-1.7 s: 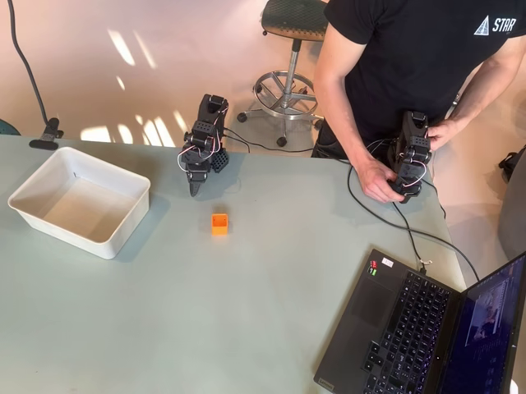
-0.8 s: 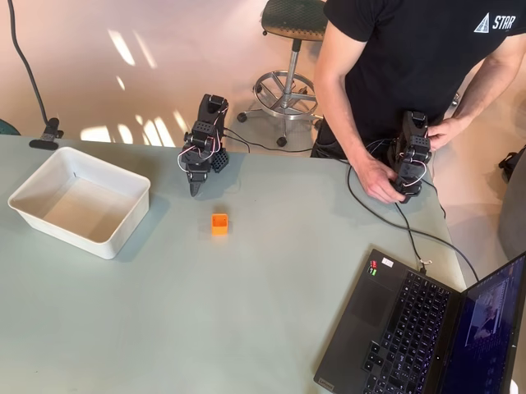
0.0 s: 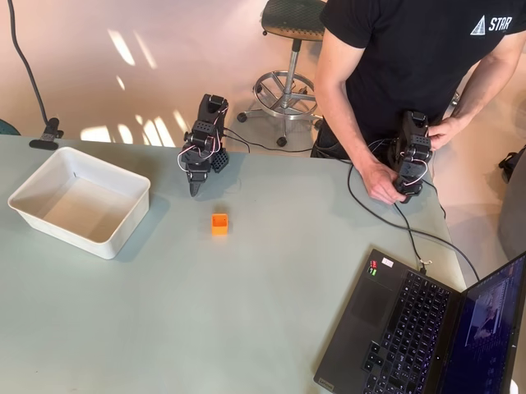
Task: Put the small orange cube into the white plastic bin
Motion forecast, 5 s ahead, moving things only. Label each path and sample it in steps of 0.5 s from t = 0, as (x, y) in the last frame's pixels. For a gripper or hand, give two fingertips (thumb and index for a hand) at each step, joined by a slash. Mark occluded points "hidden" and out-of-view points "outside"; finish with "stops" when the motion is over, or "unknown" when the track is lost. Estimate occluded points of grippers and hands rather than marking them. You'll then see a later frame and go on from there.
small orange cube: (219, 224) (219, 224) (219, 224) (219, 224) (219, 224) (219, 224) (219, 224) (220, 226) (219, 223) (217, 219) (205, 209)
black robot gripper: (192, 196)/(194, 195) (189, 190)/(191, 188) (192, 186)/(193, 184) (215, 197)/(215, 194) (227, 216)/(225, 212) (224, 228)/(223, 222) (221, 234)/(220, 223) (224, 236)/(221, 222) (221, 231)/(220, 223) (220, 227)/(219, 221) (206, 217)/(206, 211)
hand on the left: (398, 177)/(405, 199) (407, 166)/(419, 188) (419, 159)/(436, 182) (435, 169)/(457, 198) (441, 185)/(457, 217) (438, 194)/(450, 226) (438, 197)/(451, 231) (433, 201)/(446, 231) (432, 200)/(439, 227) (433, 192)/(441, 217) (428, 179)/(439, 204)
hand on the right: (428, 131)/(429, 148) (430, 123)/(434, 140) (430, 113)/(437, 132) (423, 104)/(437, 129) (424, 106)/(440, 136) (425, 107)/(441, 141) (425, 107)/(441, 141) (424, 107)/(441, 141) (424, 107)/(441, 141) (422, 105)/(439, 137) (420, 107)/(440, 134)

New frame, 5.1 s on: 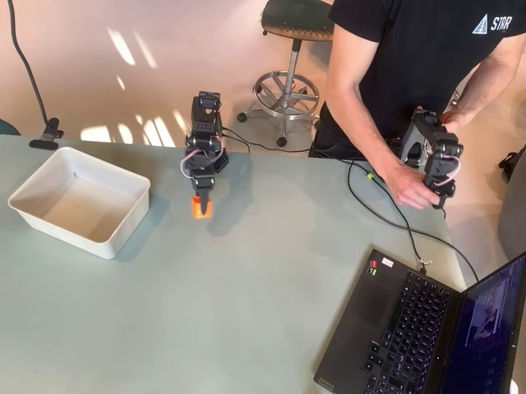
small orange cube: (202, 207) (155, 179) (138, 197) (121, 215) (107, 221) stops
black robot gripper: (203, 214)/(203, 209) (154, 184)/(156, 179) (134, 189)/(140, 181) (114, 194)/(123, 183) (110, 178)/(121, 174) (146, 174)/(155, 176) (177, 174)/(182, 177) (188, 167)/(192, 170) (198, 181)/(199, 179) (200, 196)/(201, 193) (200, 199)/(201, 197)
hand on the left: (427, 176)/(438, 201) (398, 157)/(410, 176) (385, 171)/(396, 186) (372, 185)/(382, 197) (387, 173)/(404, 183) (432, 164)/(450, 173) (447, 163)/(460, 172) (435, 161)/(445, 172) (415, 171)/(432, 187) (404, 180)/(419, 198) (402, 181)/(413, 199)
hand on the right: (420, 108)/(441, 134) (436, 123)/(434, 149) (433, 129)/(430, 150) (430, 135)/(426, 152) (433, 132)/(427, 150) (436, 119)/(431, 140) (437, 114)/(432, 135) (437, 116)/(431, 136) (432, 125)/(429, 144) (423, 132)/(428, 149) (422, 134)/(429, 151)

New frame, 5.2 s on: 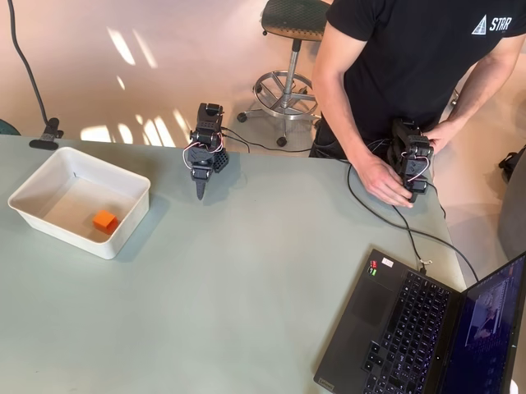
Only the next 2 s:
hand on the left: (402, 181)/(412, 199) (358, 152)/(358, 161) (344, 131)/(344, 137) (317, 131)/(312, 142) (310, 105)/(307, 117)
hand on the right: (422, 135)/(429, 152) (429, 145)/(429, 167) (430, 164)/(433, 185) (423, 138)/(430, 154) (418, 126)/(422, 142)

